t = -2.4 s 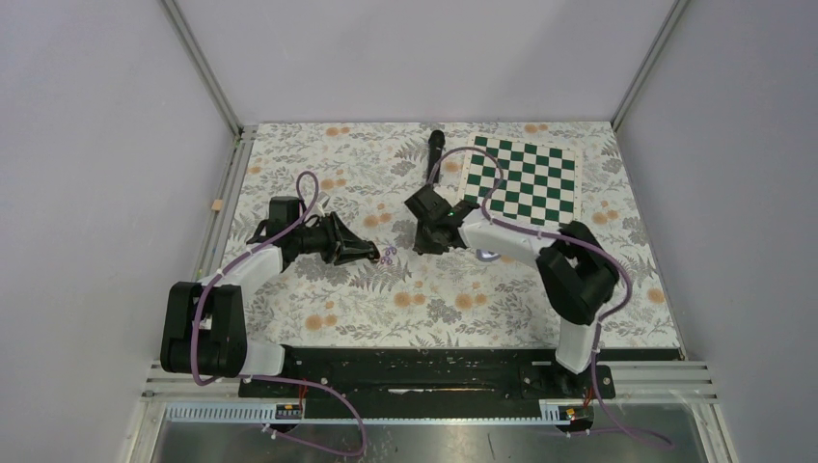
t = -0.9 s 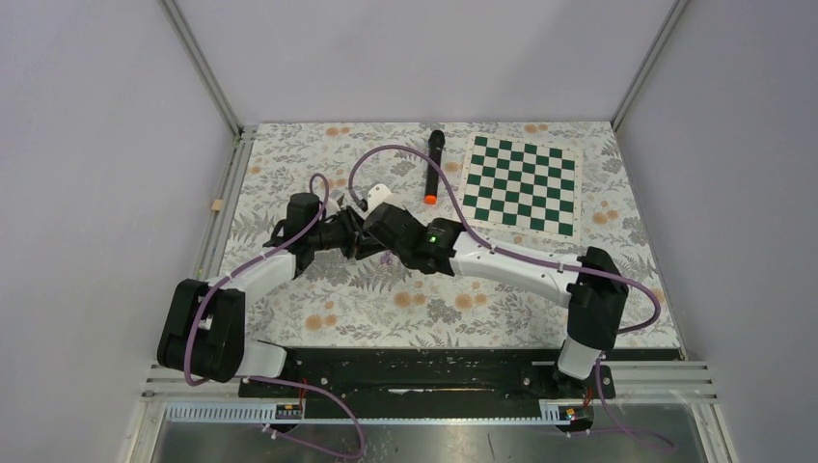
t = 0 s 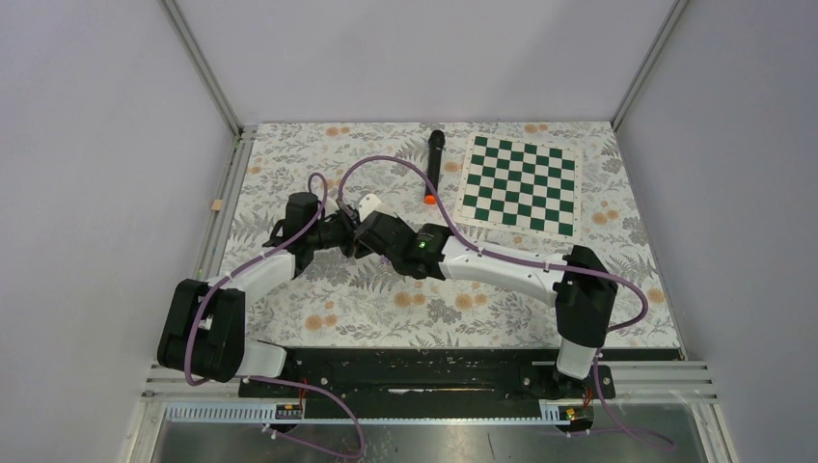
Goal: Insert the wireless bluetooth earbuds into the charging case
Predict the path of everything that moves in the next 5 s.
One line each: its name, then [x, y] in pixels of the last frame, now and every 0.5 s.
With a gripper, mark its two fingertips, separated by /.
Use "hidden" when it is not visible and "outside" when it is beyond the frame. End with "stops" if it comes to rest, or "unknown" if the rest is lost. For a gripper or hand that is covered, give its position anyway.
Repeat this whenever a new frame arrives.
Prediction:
robot's right gripper: [402, 242]/[406, 238] [400, 242]/[404, 238] [398, 241]/[402, 238] [397, 241]/[401, 238] [399, 241]/[403, 237] [399, 240]/[403, 237] [398, 242]/[402, 239] [395, 246]/[399, 242] [394, 248]/[400, 243] [394, 250]/[401, 244] [407, 261]/[441, 247]

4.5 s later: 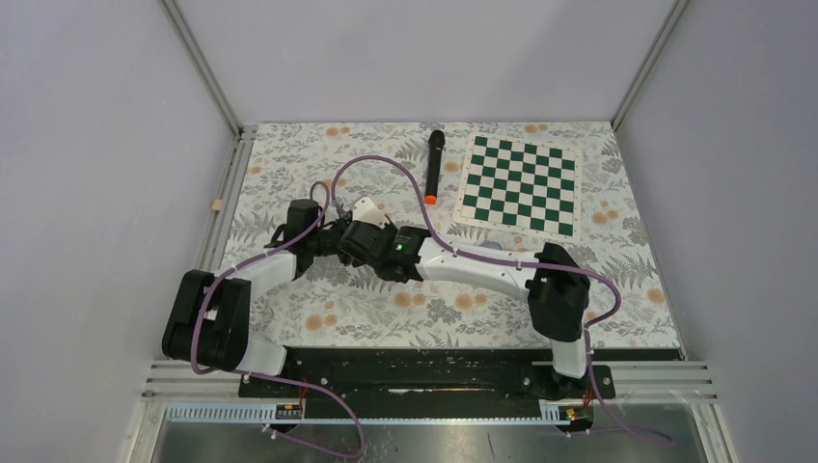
robot's left gripper: [388, 252]/[390, 247] [380, 249]/[383, 245] [376, 265]/[380, 262] stops
robot's right gripper: [394, 250]/[401, 244] [408, 258]/[442, 246] [411, 263]/[422, 261] [411, 260]/[422, 252] [413, 265]/[423, 256] [416, 265]/[425, 257] [421, 262]/[432, 255] [411, 256]/[425, 252] [417, 252]/[429, 251] [421, 256]/[431, 257] [419, 258]/[430, 261]

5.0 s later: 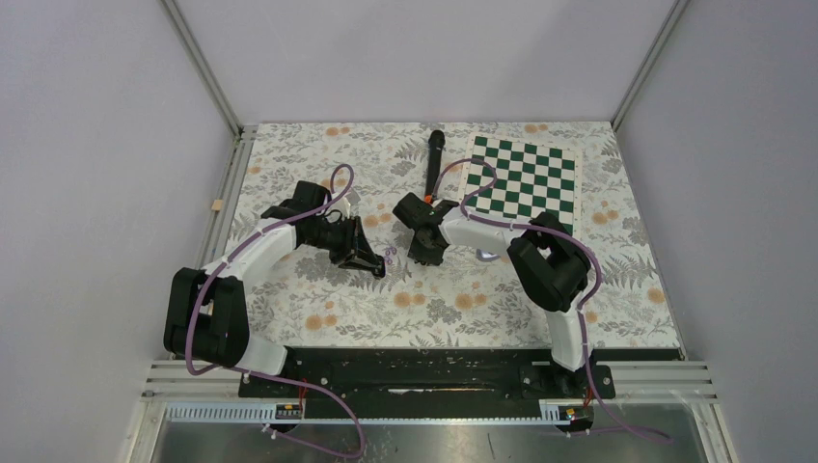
black charging case: [378, 266] [378, 267] [381, 265] [391, 254] [399, 242] [400, 238] hidden hidden hidden hidden hidden
robot's left gripper: [376, 267]/[380, 265] [375, 268]/[380, 266] [377, 266]/[381, 264] [394, 254]/[396, 249] [396, 236]/[398, 230] stops
robot's right gripper: [419, 259]/[430, 262] [418, 259]/[425, 261] [425, 256]/[426, 256] [436, 232]/[438, 232] [423, 225]/[425, 225] [414, 220]/[416, 219] [409, 228]/[411, 227] [407, 231]/[409, 230] stops

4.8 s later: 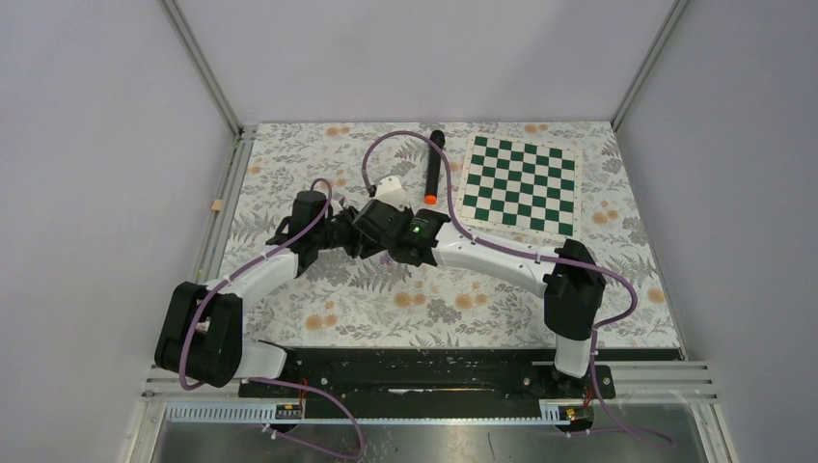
robot's left gripper: [394, 241]/[396, 235] [393, 242]/[395, 236] [393, 244]/[395, 238] [394, 245]/[396, 239] [396, 242]/[398, 236] [396, 240]/[398, 234] [397, 239]/[398, 233] [401, 234]/[402, 228] [405, 233]/[406, 228] stops

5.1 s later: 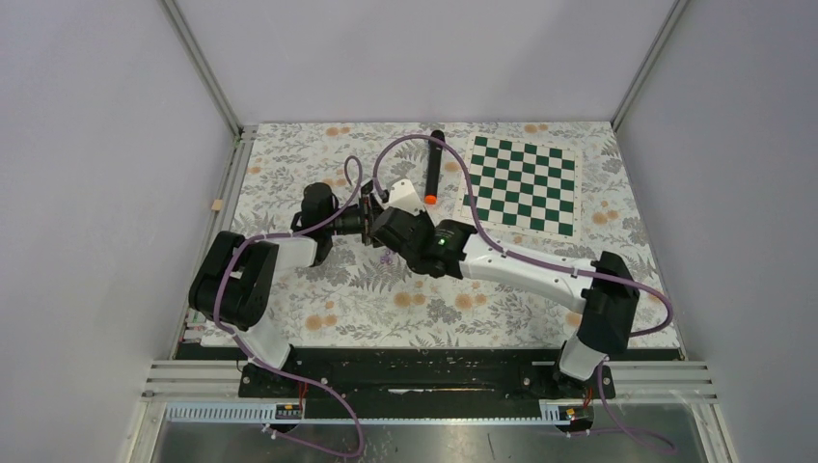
small black earbud: hidden hidden hidden hidden [454, 244] [449, 249] [443, 254] [427, 265] [421, 262] [418, 261] hidden
robot's left gripper: [410, 234]/[410, 230] [410, 240]/[411, 235] [408, 242]/[410, 238] [404, 243]/[406, 241] [403, 245]/[404, 244] [403, 249]/[404, 250] [399, 248]/[401, 251] [399, 249]/[401, 252] [408, 251]/[410, 250] stops
robot's right gripper: [420, 234]/[422, 233] [420, 240]/[422, 239] [421, 241]/[423, 240] [447, 235]/[449, 233] [462, 238]/[464, 238] [459, 246]/[461, 245] [453, 244]/[455, 243] [433, 259]/[435, 258] [425, 255]/[427, 254] [424, 258]/[425, 256] [416, 256]/[417, 253]

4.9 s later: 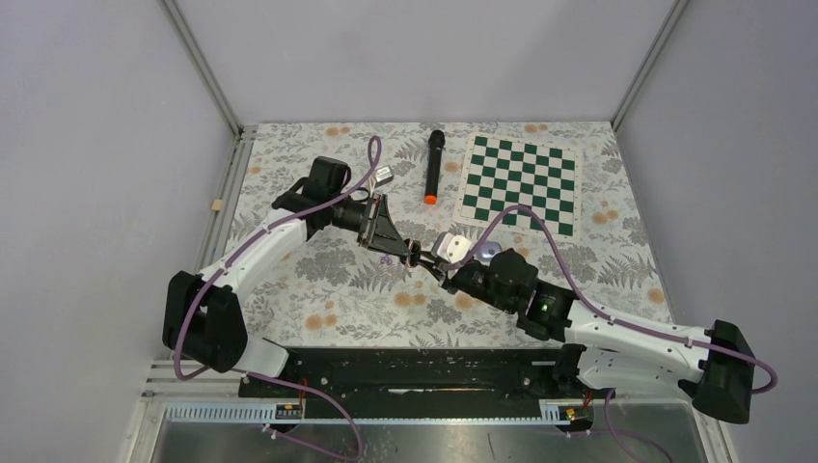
black charging case: [412, 253] [412, 253] [416, 253] [422, 243] [423, 242] [424, 243] [424, 243] [425, 241] [427, 235] stops
robot's left gripper: [409, 253]/[410, 252] [409, 253]/[410, 252] [411, 252]/[412, 251] [419, 240]/[418, 236] [418, 240]/[417, 236] [419, 241]/[418, 236] [419, 241]/[418, 236] [419, 242]/[418, 238] [421, 233]/[420, 229] stops
robot's right gripper: [417, 256]/[418, 254] [416, 250]/[417, 248] [420, 248]/[421, 246] [428, 241]/[429, 239] [426, 243]/[427, 240] [424, 255]/[432, 241] [426, 261]/[446, 230] [467, 228]/[487, 220] [433, 251]/[441, 254] [422, 228]/[423, 231] [428, 234]/[431, 238]

